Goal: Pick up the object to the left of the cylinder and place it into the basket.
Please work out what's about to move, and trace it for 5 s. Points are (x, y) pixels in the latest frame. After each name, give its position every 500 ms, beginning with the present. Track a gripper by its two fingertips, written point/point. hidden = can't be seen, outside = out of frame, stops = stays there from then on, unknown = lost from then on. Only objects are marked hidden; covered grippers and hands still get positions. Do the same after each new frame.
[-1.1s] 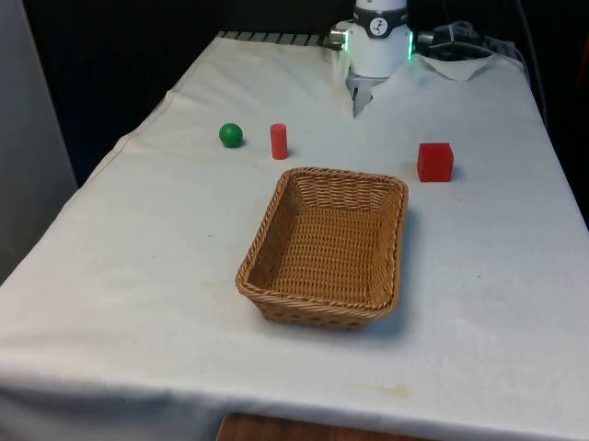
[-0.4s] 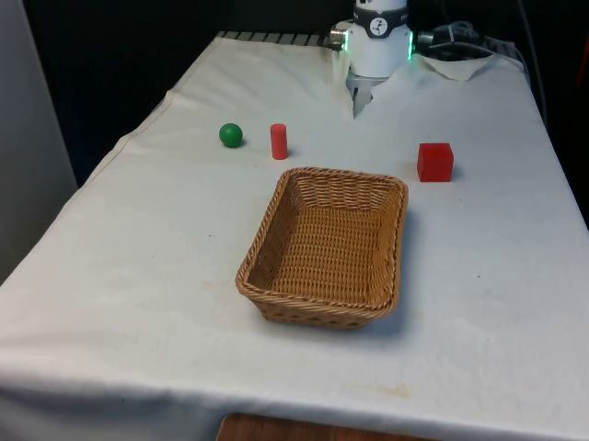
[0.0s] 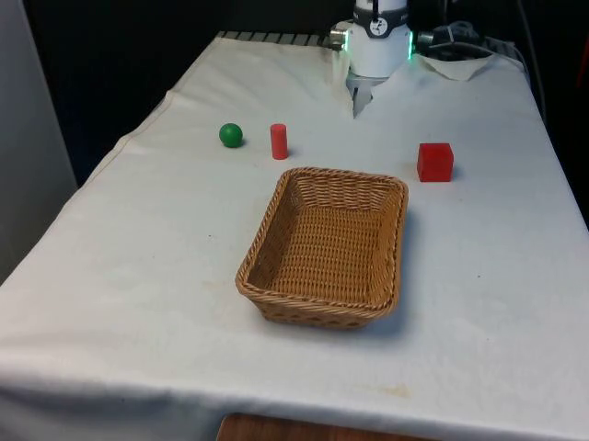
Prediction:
red cube: (435, 163) (435, 163) (435, 163) (435, 163) (435, 163) (435, 163) (431, 162) (427, 157) (432, 141) (433, 121) (427, 117)
black two-finger gripper: (375, 20)/(445, 21) (395, 49)/(461, 49) (412, 70)/(477, 71) (409, 100)/(471, 102) (405, 128)/(463, 133) (399, 149)/(456, 156) (402, 160)/(449, 166) (409, 158)/(444, 163) (413, 143)/(450, 147) (413, 123)/(453, 128) (406, 119)/(447, 124)

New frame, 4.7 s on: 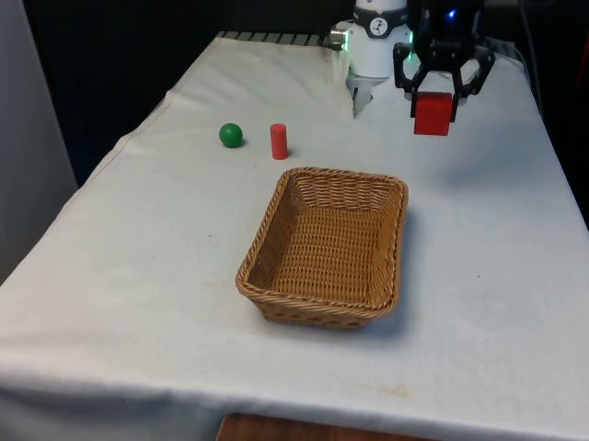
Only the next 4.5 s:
red cube: (433, 114) (423, 120) (403, 139) (371, 172) (335, 209) (315, 236) (316, 247) stops
black two-finger gripper: (412, 116)/(453, 120) (401, 122)/(443, 127) (381, 140)/(424, 147) (348, 173)/(392, 181) (313, 209)/(356, 220) (292, 232)/(337, 243) (289, 230)/(342, 243) (282, 220)/(352, 239) (284, 186)/(358, 201) (285, 165)/(362, 178)

